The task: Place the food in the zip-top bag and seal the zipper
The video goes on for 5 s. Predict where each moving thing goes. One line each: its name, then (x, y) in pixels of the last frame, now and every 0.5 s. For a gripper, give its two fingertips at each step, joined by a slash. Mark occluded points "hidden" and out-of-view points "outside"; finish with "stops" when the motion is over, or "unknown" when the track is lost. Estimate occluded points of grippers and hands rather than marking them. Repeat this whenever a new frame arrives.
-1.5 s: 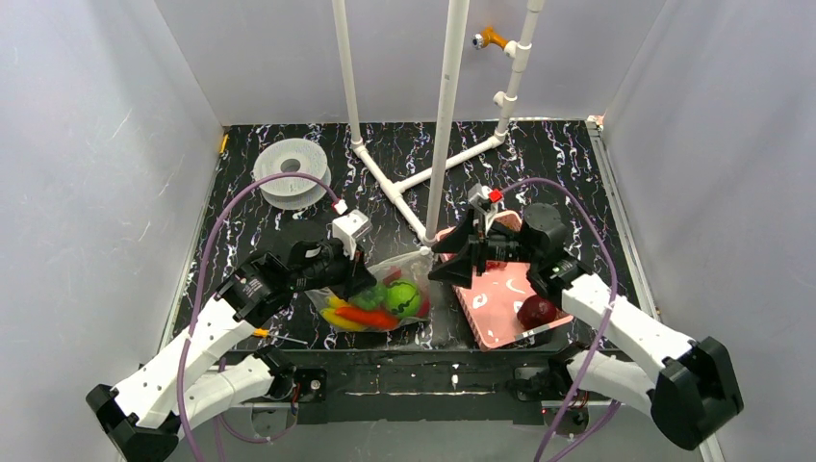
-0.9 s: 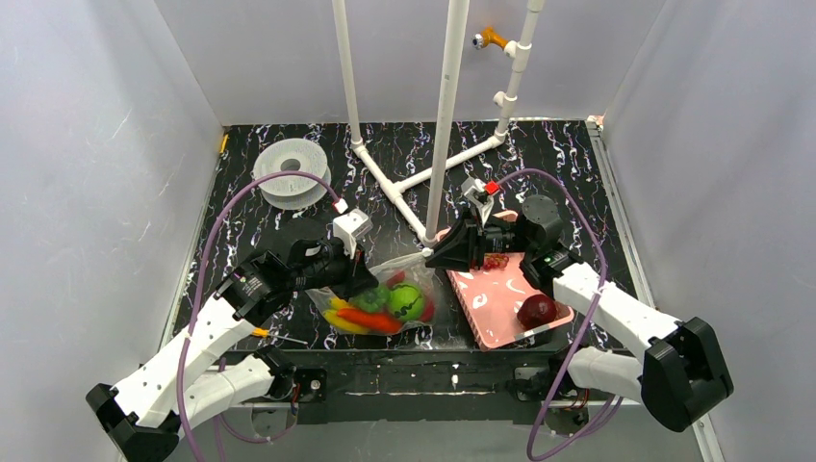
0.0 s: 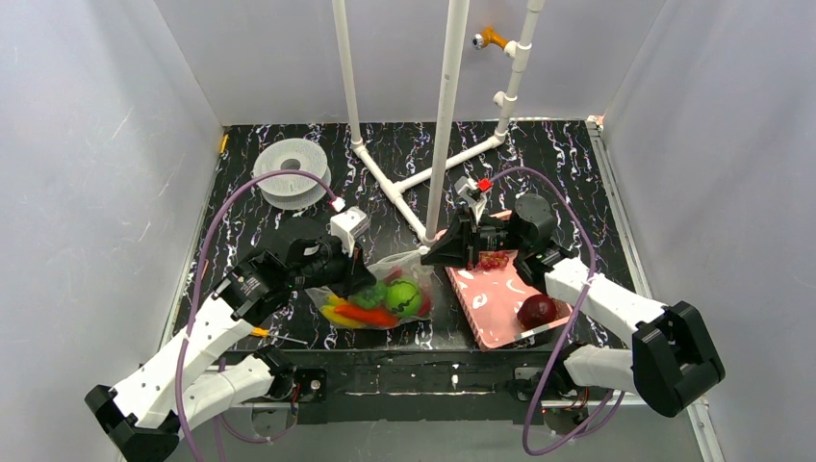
clear zip-top bag of toy food: (376, 292) (376, 302) (376, 305) (377, 306) (377, 305) (377, 296) (389, 289) (394, 287) (389, 286) (379, 284) (359, 276)
robot's left gripper: (376, 278)/(376, 278) (398, 247)/(412, 263) (419, 249)/(423, 253) (419, 254)/(423, 259) (416, 252)/(417, 253) (391, 264)/(392, 265) (358, 287)/(360, 288) (336, 301)/(337, 302) (312, 289)/(332, 298) (271, 275)/(302, 284) (268, 278)/(302, 287)
robot's right gripper: (421, 260)/(421, 260) (416, 264)/(416, 264) (414, 262)/(414, 262) (414, 263)/(414, 263) (412, 258)/(412, 258) (424, 240)/(424, 240) (434, 232)/(434, 232) (436, 233)/(436, 233) (423, 231)/(423, 231) (368, 228)/(368, 228) (317, 212)/(317, 212)

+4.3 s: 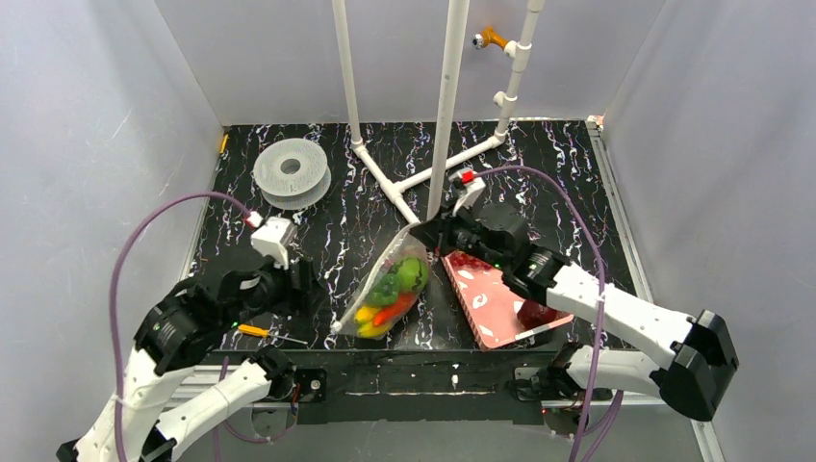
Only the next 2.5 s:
clear zip-top bag of toy food: (386, 286) (367, 281) (343, 259) (316, 232) (317, 242) (333, 272)
robot's left gripper: (299, 282)/(325, 292) (270, 275)/(302, 284) (267, 278)/(302, 287) (258, 273)/(295, 282) (266, 271)/(302, 279) (275, 258)/(311, 265)
robot's right gripper: (411, 229)/(411, 229) (353, 228)/(353, 228) (314, 210)/(314, 210) (295, 169)/(295, 169) (368, 262)/(368, 262) (398, 269)/(426, 247)

